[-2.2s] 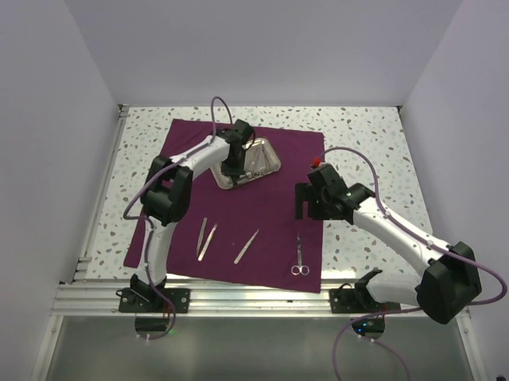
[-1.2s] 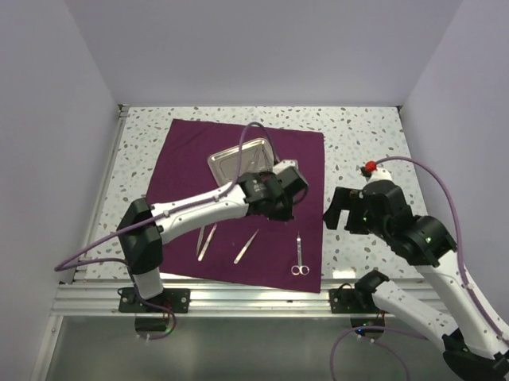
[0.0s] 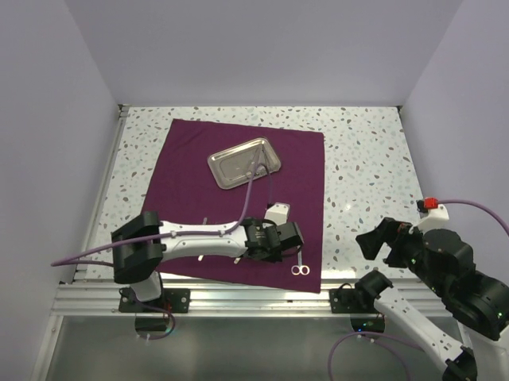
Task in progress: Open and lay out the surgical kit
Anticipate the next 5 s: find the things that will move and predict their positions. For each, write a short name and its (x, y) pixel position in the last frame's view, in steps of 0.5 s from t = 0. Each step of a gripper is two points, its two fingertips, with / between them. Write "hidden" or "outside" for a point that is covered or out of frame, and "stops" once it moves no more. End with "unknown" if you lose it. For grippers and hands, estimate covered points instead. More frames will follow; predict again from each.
steel tweezers: (247, 247) hidden (247, 247) (247, 247) (250, 248) (250, 248) (246, 244) (220, 237) (199, 240) stops
robot's left gripper: (272, 253)/(272, 253) (263, 263)/(269, 264) (243, 251)/(261, 254) (232, 242)/(243, 243) (245, 237)/(254, 239) (249, 240)/(257, 241) (249, 240)/(249, 240) (220, 227)/(220, 227) (193, 228)/(209, 229) (252, 224)/(263, 227) (260, 240)/(269, 242)

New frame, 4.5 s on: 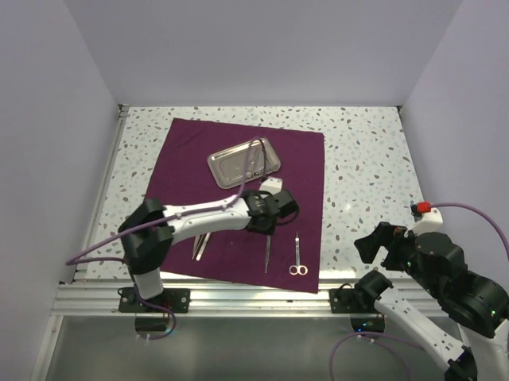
flat steel scalpel handle: (267, 254) (267, 254) (266, 254) (256, 252) (244, 250) (239, 249) stops
steel scissors: (254, 164) (254, 164) (254, 164) hidden hidden hidden (254, 164) (253, 164) (249, 163) (248, 161) (250, 154)
robot's left gripper: (253, 224)/(263, 227) (260, 240)/(269, 242) (260, 244)/(269, 246) (232, 240)/(241, 241) (238, 227)/(247, 229) (238, 153)/(251, 154) (244, 154)/(256, 157) (246, 151)/(257, 153) (237, 147)/(245, 148) (241, 148)/(243, 148) (246, 145)/(248, 145)
robot's right gripper: (356, 240)/(385, 243) (360, 240)/(388, 243) (360, 240)/(388, 243) (360, 240)/(388, 243) (355, 242)/(384, 246) (342, 233)/(373, 238) (336, 219)/(368, 226) (334, 215)/(367, 221) (328, 211)/(361, 214) (326, 209)/(358, 210) (322, 208)/(355, 209)

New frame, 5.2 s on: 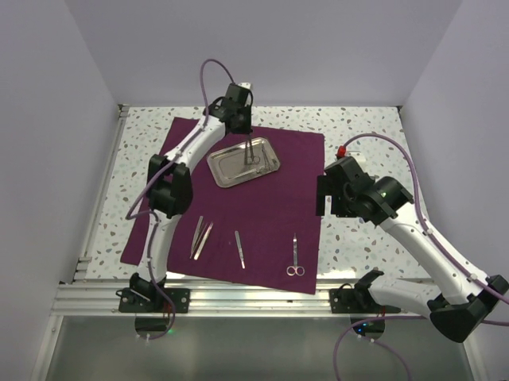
steel scissors: (251, 151) (252, 143) (253, 143) (253, 143) (252, 143) (250, 143) (246, 140) (258, 158) (294, 223) (297, 247) (293, 248)
robot's left gripper: (247, 131)/(249, 131) (247, 141)/(247, 141) (244, 138)/(259, 139) (249, 126)/(266, 127) (251, 130)/(260, 130) (260, 134)/(261, 134) (250, 127)/(250, 127) (255, 126)/(255, 126) (303, 205)/(303, 205) (302, 227)/(302, 227) (286, 205)/(301, 208)
robot's right gripper: (322, 208)/(354, 209) (324, 208)/(356, 209) (324, 215)/(356, 216) (324, 221)/(356, 222) (319, 221)/(351, 222) (317, 220)/(348, 220) (317, 218)/(348, 218) (320, 223)/(351, 225) (337, 236)/(368, 238) stops

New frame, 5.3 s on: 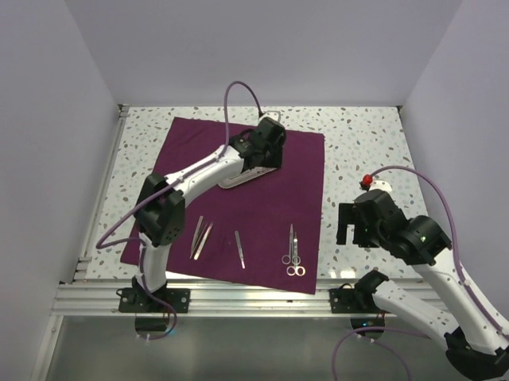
steel tweezers: hidden (261, 151) (261, 151) (261, 151) (261, 151) (256, 147) (245, 132) (243, 187) (249, 242) (257, 248) (257, 248)
robot's left gripper: (264, 161)/(279, 163) (255, 151)/(267, 154) (248, 137)/(262, 139) (258, 139)/(268, 141) (260, 139)/(265, 140) (260, 140)/(261, 140) (250, 120)/(251, 120) (247, 206)/(248, 206) (249, 230)/(251, 230) (246, 211)/(259, 212) (241, 155)/(252, 156)
robot's right gripper: (339, 234)/(371, 235) (338, 230)/(370, 231) (337, 228)/(369, 228) (333, 225)/(365, 223) (332, 224)/(364, 221) (328, 223)/(360, 219) (328, 220)/(359, 216) (325, 225)/(356, 223) (322, 236)/(351, 235) (322, 234)/(351, 234) (324, 229)/(355, 230)

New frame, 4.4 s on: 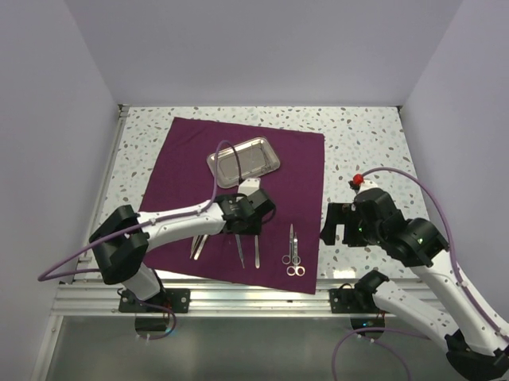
steel tweezers: (250, 174) (250, 174) (250, 174) (250, 174) (249, 172) (249, 171) (249, 171) (249, 171) (249, 171) (247, 171) (240, 168)
robot's left gripper: (242, 227)/(254, 227) (238, 161)/(250, 162) (242, 147)/(253, 148) (246, 145)/(254, 146) (238, 148)/(240, 148) (241, 149)/(241, 149) (242, 143)/(242, 143) (235, 140)/(242, 141) (234, 149)/(241, 150) (233, 151)/(240, 152) (229, 151)/(233, 151)
robot's right gripper: (321, 235)/(351, 234) (324, 230)/(354, 231) (326, 228)/(358, 229) (326, 226)/(358, 226) (323, 223)/(355, 221) (323, 223)/(354, 220) (323, 222)/(355, 219) (324, 221)/(355, 220) (323, 221)/(355, 220) stops

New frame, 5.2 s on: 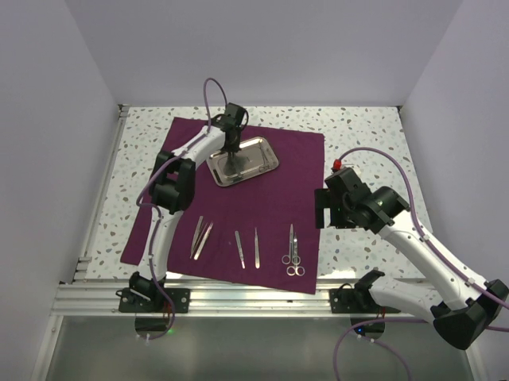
steel tweezers: (237, 166) (233, 165) (230, 157) (236, 188) (244, 237) (247, 255) stops
ring-handled steel forceps: (264, 160) (264, 160) (264, 160) (264, 160) (264, 160) (264, 160) (264, 160) (264, 160) (259, 163) (249, 169) (244, 173)
robot's left gripper: (229, 151)/(232, 151) (230, 151)/(230, 151) (232, 141)/(232, 141) (231, 167)/(231, 167) (248, 221)/(248, 221) (242, 229)/(260, 229) (251, 159)/(267, 157) (257, 155)/(270, 156) (257, 159)/(259, 160) (249, 165)/(251, 165) (248, 169)/(248, 169)
robot's right gripper: (320, 222)/(351, 221) (320, 222)/(351, 221) (321, 220)/(352, 219) (322, 224)/(353, 223) (321, 234)/(351, 233) (321, 242)/(350, 242) (328, 245)/(358, 248) (340, 242)/(371, 248) (341, 242)/(372, 248) (336, 241)/(367, 246) (335, 241)/(366, 245)

